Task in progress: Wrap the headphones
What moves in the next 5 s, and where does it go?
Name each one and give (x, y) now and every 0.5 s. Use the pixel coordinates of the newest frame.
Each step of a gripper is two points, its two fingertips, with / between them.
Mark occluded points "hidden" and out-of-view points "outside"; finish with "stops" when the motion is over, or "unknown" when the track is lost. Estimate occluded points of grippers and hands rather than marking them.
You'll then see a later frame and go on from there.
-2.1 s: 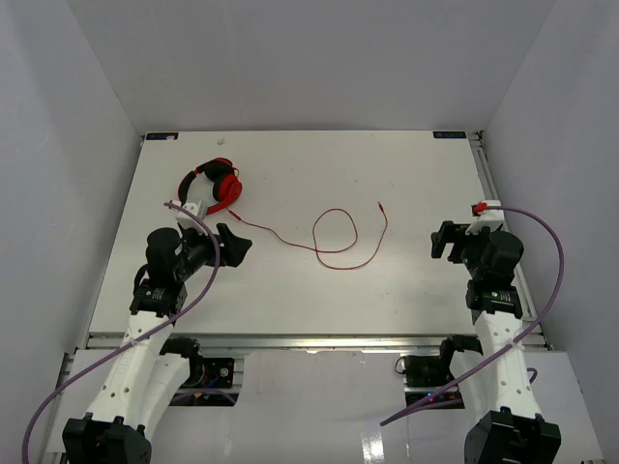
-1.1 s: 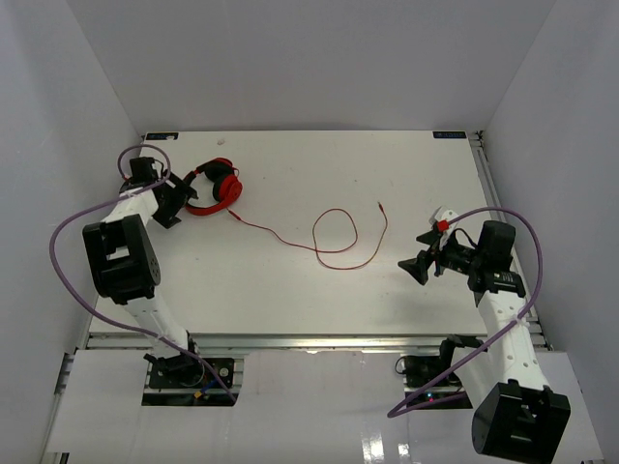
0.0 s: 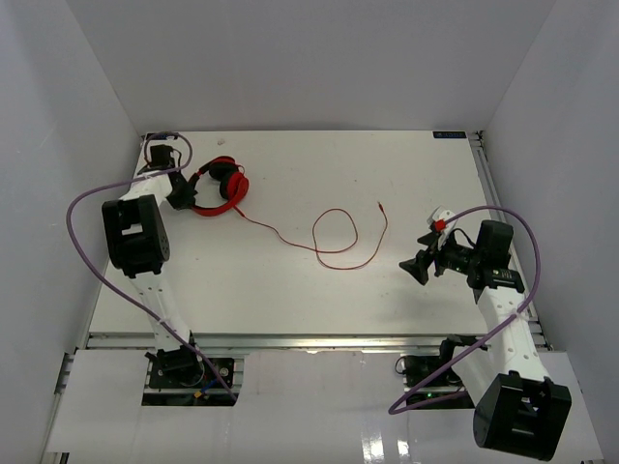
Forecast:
red and black headphones: (220, 186) (287, 182) (324, 165) (332, 141) (330, 124) (325, 121) (319, 168) (320, 249) (321, 251) (318, 232) (328, 227)
red headphone cable: (326, 238) (340, 239) (347, 238) (342, 234) (335, 231) (331, 232) (341, 234) (366, 225) (365, 236) (361, 247) (359, 249)
robot's left gripper: (194, 205)/(194, 205) (251, 190)/(251, 190) (293, 177)/(293, 177) (298, 147)/(298, 147) (298, 146)/(298, 146) (293, 132)/(293, 132) (287, 171)/(287, 171) (300, 229)/(300, 229) (297, 222)/(297, 222) (291, 203)/(291, 203) (296, 209)/(297, 209)
robot's right gripper: (399, 263)/(417, 240) (396, 257)/(407, 223) (368, 261)/(374, 227) (339, 254)/(341, 224) (316, 262)/(313, 232) (313, 257)/(313, 253) (355, 215)/(355, 215) (377, 183)/(377, 183) (370, 203)/(370, 203) (357, 227)/(357, 227) (351, 229)/(351, 229)

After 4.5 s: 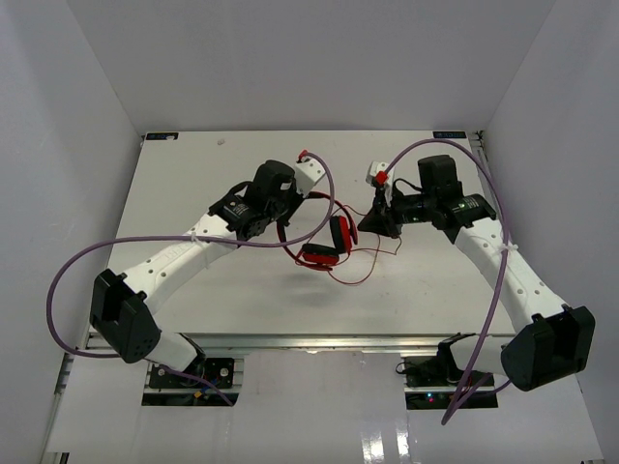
red and black headphones: (318, 232) (328, 227) (338, 221) (349, 215) (357, 213) (367, 189) (365, 176) (358, 156) (353, 145) (347, 134) (346, 130)
red headphone cable: (361, 247) (359, 249) (357, 248) (355, 246) (357, 244) (359, 235) (356, 230) (351, 218) (345, 204) (339, 189) (336, 184)
robot's left gripper: (291, 203)/(291, 203) (296, 209)/(297, 209) (302, 205)/(302, 205) (308, 207)/(308, 207) (318, 212)/(318, 212) (327, 192)/(327, 192) (325, 182)/(325, 182) (317, 164)/(318, 164) (316, 142)/(316, 142) (303, 143)/(303, 143) (302, 134)/(302, 134)
robot's right gripper: (357, 227)/(357, 226) (351, 229)/(351, 229) (348, 231)/(348, 230) (350, 228)/(351, 226) (352, 228)/(353, 226) (353, 236)/(355, 233) (353, 252)/(354, 248) (353, 259)/(353, 254) (350, 250)/(351, 246) (351, 244)/(354, 233) (348, 266)/(353, 237)

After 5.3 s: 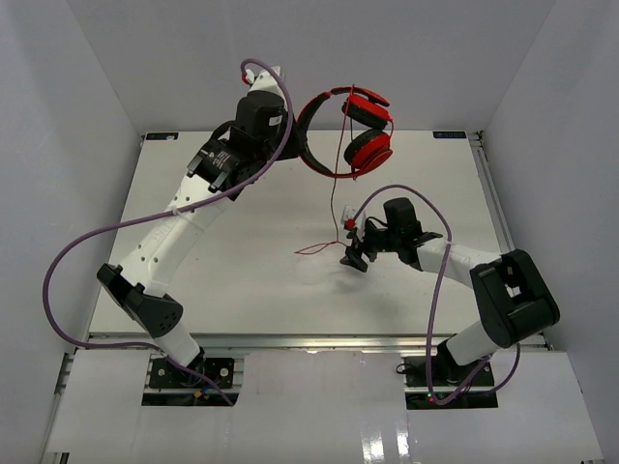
red and black headphones: (346, 131) (344, 128) (319, 114) (317, 119) (315, 123) (317, 128) (325, 124) (327, 116) (325, 106) (319, 167) (310, 218)
red headphone cable: (338, 187) (340, 179) (340, 167) (333, 180) (325, 193) (321, 203) (322, 201) (320, 193) (318, 182) (337, 197) (342, 217)
robot's left gripper: (303, 137)/(304, 137) (302, 136)/(302, 136) (277, 126)/(278, 126) (268, 124)/(268, 124) (267, 125)/(268, 125) (279, 139)/(279, 139) (289, 140)/(289, 140) (291, 131)/(291, 131) (289, 118)/(289, 118) (288, 161)/(288, 161) (281, 190)/(281, 190)
robot's right gripper: (340, 260)/(346, 237) (350, 234)/(351, 233) (418, 215)/(419, 215) (438, 224)/(438, 223) (426, 231)/(443, 223) (383, 235)/(392, 206) (319, 256)/(322, 224) (308, 279)/(302, 249) (301, 263)/(301, 261) (349, 216)/(349, 216) (370, 191)/(370, 191)

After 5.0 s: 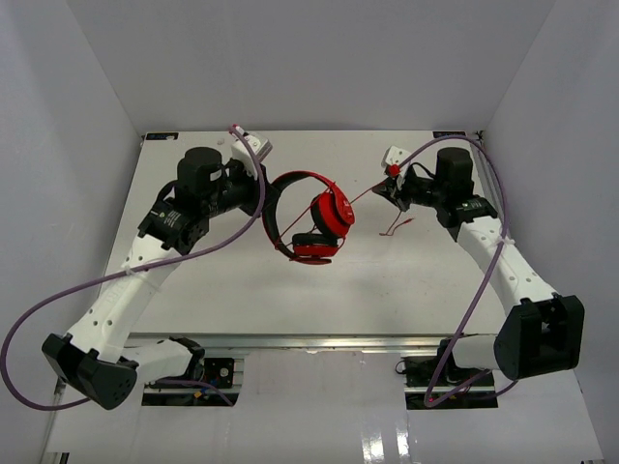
red and black headphones: (310, 218) (310, 239) (308, 235) (312, 212) (330, 196) (342, 172) (341, 157) (341, 153) (343, 169) (339, 190) (335, 207)
red headphone cable: (342, 217) (341, 224) (337, 226) (337, 222) (346, 215) (352, 194) (351, 185) (346, 179) (342, 185) (337, 197) (333, 210)
robot's left gripper: (280, 192)/(280, 192) (284, 210)/(284, 211) (278, 210)/(278, 210) (278, 187)/(279, 187) (294, 194)/(294, 194) (304, 176)/(304, 176) (309, 172)/(309, 172) (301, 160)/(301, 160) (313, 180)/(313, 180) (311, 192)/(311, 192) (311, 202)/(312, 202)
robot's right gripper: (371, 189)/(371, 189) (368, 177)/(369, 176) (350, 210)/(351, 209) (341, 220)/(341, 220) (337, 217)/(337, 217) (336, 225)/(336, 224) (340, 235)/(340, 234) (343, 243)/(343, 242) (351, 234)/(351, 234) (355, 221)/(355, 220) (361, 211)/(362, 209)

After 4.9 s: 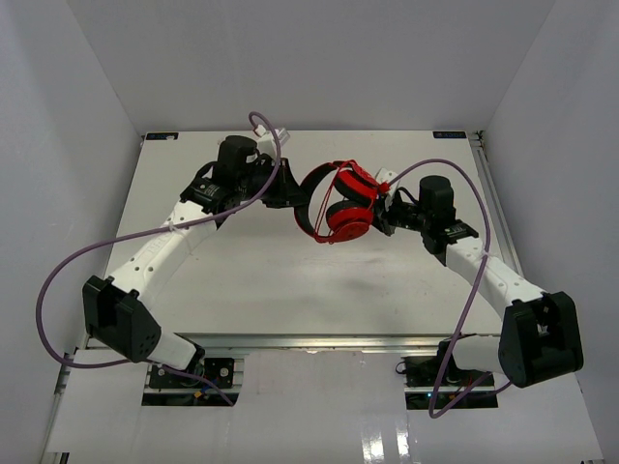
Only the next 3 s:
red and black headphones: (337, 201) (332, 222) (331, 241) stops
red headphone cable: (335, 205) (330, 224) (330, 237) (333, 239) (336, 238) stops
robot's left gripper: (309, 200)/(309, 200) (311, 209)/(311, 209) (308, 226)/(308, 226) (307, 226)/(307, 226) (306, 225)/(306, 225) (295, 221)/(313, 232) (278, 201)/(304, 216)
robot's right gripper: (359, 215)/(360, 213) (363, 205)/(364, 204) (364, 211)/(365, 210) (371, 211)/(371, 210) (361, 214)/(362, 213) (359, 213)/(364, 204) (389, 225)/(411, 203)

